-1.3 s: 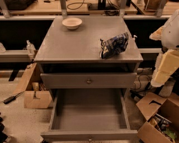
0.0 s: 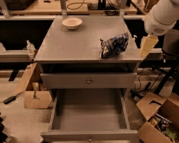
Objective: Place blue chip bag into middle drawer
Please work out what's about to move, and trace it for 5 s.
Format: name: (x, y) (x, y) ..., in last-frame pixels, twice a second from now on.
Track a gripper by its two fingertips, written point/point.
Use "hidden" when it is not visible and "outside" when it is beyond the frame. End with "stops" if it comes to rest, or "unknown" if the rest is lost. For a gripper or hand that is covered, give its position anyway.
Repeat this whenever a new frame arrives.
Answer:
blue chip bag: (114, 46) (114, 46) (114, 46) (114, 46) (114, 46) (113, 46) (112, 45) (112, 43) (113, 43) (114, 47) (111, 56)
yellow robot gripper: (142, 56)/(140, 31) (140, 51)/(140, 27) (132, 51)/(131, 28) (123, 54)/(122, 33) (118, 53)/(117, 37) (117, 49)/(117, 41) (116, 48)/(116, 44) (117, 46)/(117, 42) (118, 48)/(118, 44) (118, 54)/(119, 49) (115, 65)/(117, 60)

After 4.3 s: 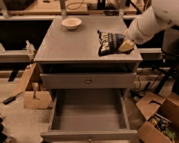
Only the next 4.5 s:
blue chip bag: (115, 44) (112, 53) (110, 60) (109, 67) (112, 82) (113, 97) (112, 105) (111, 106) (109, 106) (108, 107)
yellow robot gripper: (119, 50)/(119, 46) (116, 61)/(118, 56) (113, 69)/(115, 65) (112, 76)/(114, 71) (115, 90)/(117, 86) (116, 105)/(118, 100) (114, 112)/(116, 108) (113, 113)/(115, 108) (111, 113)/(113, 109) (110, 113)/(112, 109)

